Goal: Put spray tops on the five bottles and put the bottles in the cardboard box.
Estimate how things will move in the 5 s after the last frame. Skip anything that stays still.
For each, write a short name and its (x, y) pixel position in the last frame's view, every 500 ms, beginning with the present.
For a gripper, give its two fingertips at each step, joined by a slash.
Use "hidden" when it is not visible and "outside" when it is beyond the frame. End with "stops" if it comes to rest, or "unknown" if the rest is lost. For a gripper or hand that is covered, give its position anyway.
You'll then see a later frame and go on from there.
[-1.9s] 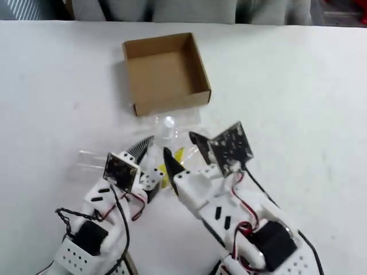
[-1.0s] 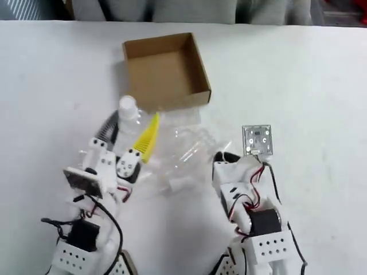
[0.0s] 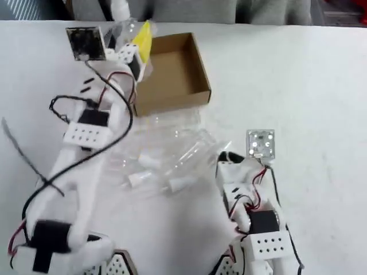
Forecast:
brown cardboard box: (166, 74) (166, 74) (166, 74) (166, 74) (166, 74) (168, 78) (170, 88) (170, 97) (170, 102) (171, 104) (171, 105)
clear bottle with spray top: (126, 33) (102, 53) (101, 88) (102, 93) (102, 93) (102, 93) (102, 93) (103, 94) (103, 95) (105, 94) (107, 92)
clear plastic bottle: (103, 163) (103, 163) (103, 163) (103, 163) (103, 163) (103, 164) (101, 168) (99, 172) (97, 175) stops
clear plastic bottle: (173, 120) (173, 120) (173, 120) (173, 120) (173, 120) (173, 125) (173, 137) (173, 147) (173, 152) stops
clear plastic bottle: (190, 153) (190, 153) (190, 153) (190, 153) (190, 153) (194, 155) (200, 160) (204, 165) (207, 168) stops
clear plastic bottle: (153, 139) (153, 139) (153, 139) (153, 139) (153, 139) (152, 144) (149, 154) (144, 161) (141, 165) stops
white spray top: (175, 186) (175, 186) (175, 186) (175, 186) (175, 186) (177, 188) (179, 195) (180, 201) (188, 226) (191, 234) (191, 235)
white spray top: (135, 180) (135, 180) (135, 180) (135, 180) (135, 180) (136, 182) (139, 190) (143, 198) (144, 203) stops
white spray top: (146, 161) (146, 161) (146, 161) (146, 161) (146, 161) (145, 164) (143, 171) (140, 179) (138, 184) stops
left gripper: (113, 27)/(149, 21) (93, 48)/(122, 41) (92, 83)/(120, 75) (93, 91)/(122, 82) (93, 91)/(122, 82) (93, 91)/(122, 82) (93, 91)/(122, 83) (94, 92)/(123, 84) (94, 92)/(123, 84) (95, 91)/(125, 83) (97, 88)/(127, 82)
right gripper: (222, 152)/(229, 152) (230, 119)/(236, 119) (214, 84)/(231, 82) (202, 80)/(221, 77) (198, 82)/(211, 79) (200, 87)/(207, 85) (202, 99)/(209, 97) (203, 110)/(210, 108) (204, 113)/(212, 112) (210, 121)/(221, 119) (219, 129)/(230, 128)

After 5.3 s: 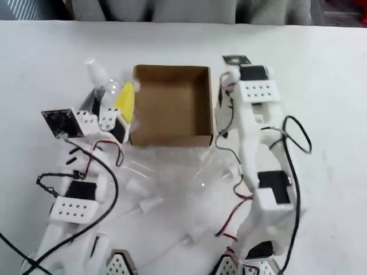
clear bottle with spray top: (108, 92) (126, 78) (140, 54) (144, 54) (146, 59) (147, 63) (149, 65) (149, 69) (146, 72) stops
left gripper: (98, 87)/(129, 81) (114, 69)/(148, 68) (130, 51)/(159, 52) (135, 50)/(162, 51) (137, 52)/(163, 53) (139, 53)/(163, 55) (141, 56)/(166, 58) (140, 58)/(170, 61) (135, 59)/(166, 63) (130, 64)/(163, 68) (124, 69)/(159, 73)
right gripper: (224, 135)/(236, 133) (245, 158)/(256, 158) (250, 161)/(260, 162) stops

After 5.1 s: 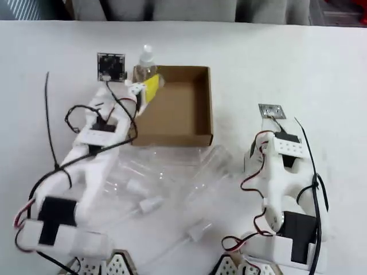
left gripper: (123, 70)/(159, 74) (101, 98)/(121, 99) (88, 135)/(89, 143) (90, 155)/(82, 173) (96, 160)/(89, 184) (102, 165)/(96, 195) (105, 168)/(99, 200) (105, 170)/(101, 200) (106, 171)/(102, 199) (106, 171)/(101, 193) (105, 167)/(100, 191)

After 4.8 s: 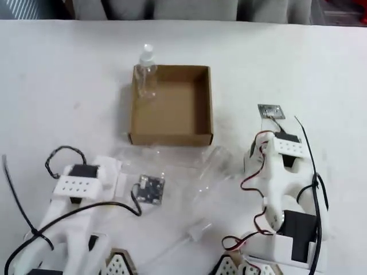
clear plastic bottle: hidden (99, 167) (95, 159) (90, 148) (87, 142) stops
left gripper: (106, 171)/(101, 193) (102, 161)/(99, 187) (94, 155)/(102, 175) (85, 151)/(106, 160) (79, 148)/(109, 151) stops
right gripper: (251, 162)/(261, 163) (251, 162)/(261, 163) (237, 175)/(247, 173) (218, 191)/(230, 186) (207, 208)/(216, 198) (206, 227)/(206, 210) (204, 241)/(198, 221) (209, 233)/(203, 219) (233, 215)/(230, 201) (285, 192)/(286, 179) (290, 185)/(297, 179)

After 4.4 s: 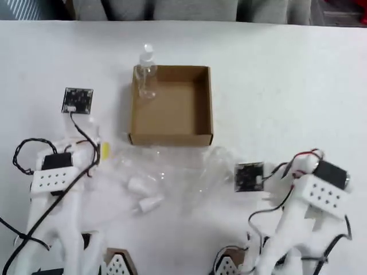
clear plastic bottle: (87, 142) (87, 142) (87, 142) (87, 142) (88, 142) (88, 143) (88, 143) (89, 143) (91, 137) (99, 130) (130, 121)
white spray top: hidden hidden hidden hidden hidden hidden hidden hidden hidden (273, 110) (289, 87)
left gripper: (79, 147)/(108, 150) (79, 147)/(108, 150) (79, 147)/(108, 150) (79, 147)/(109, 150) (80, 147)/(109, 150) (80, 147)/(109, 151) (80, 147)/(109, 151) (81, 147)/(110, 151) (84, 141)/(115, 145) (92, 131)/(124, 135) (118, 113)/(155, 117)
right gripper: (284, 194)/(284, 179) (289, 186)/(295, 179) (295, 179)/(305, 179) (297, 173)/(310, 179) (293, 170)/(305, 179) (288, 170)/(299, 180) (283, 171)/(294, 180) (280, 165)/(293, 172) (267, 137)/(283, 140) (262, 107)/(283, 108) (275, 79)/(305, 81)

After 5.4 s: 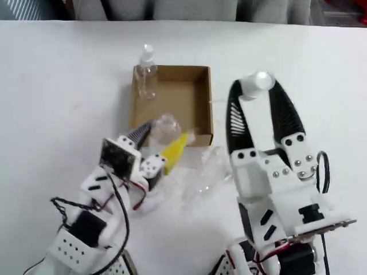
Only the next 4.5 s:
clear plastic bottle: (163, 135) (167, 142) (171, 150) (171, 150) (170, 152) stops
white spray top: (255, 87) (224, 90) (194, 93) (187, 97) (185, 108) (182, 122) (181, 132) (182, 131) stops
left gripper: (153, 121)/(188, 133) (158, 128)/(190, 143) (163, 136)/(193, 152) (163, 136)/(192, 154) (164, 136)/(192, 154) (165, 136)/(193, 153) (165, 136)/(195, 150) stops
right gripper: (237, 80)/(272, 78) (208, 85)/(239, 79) (179, 90)/(207, 80) (174, 94)/(197, 83) (173, 106)/(194, 96) (171, 121)/(191, 111) (169, 131)/(190, 121) (170, 129)/(192, 120) (170, 129)/(192, 120) (172, 128)/(195, 116)

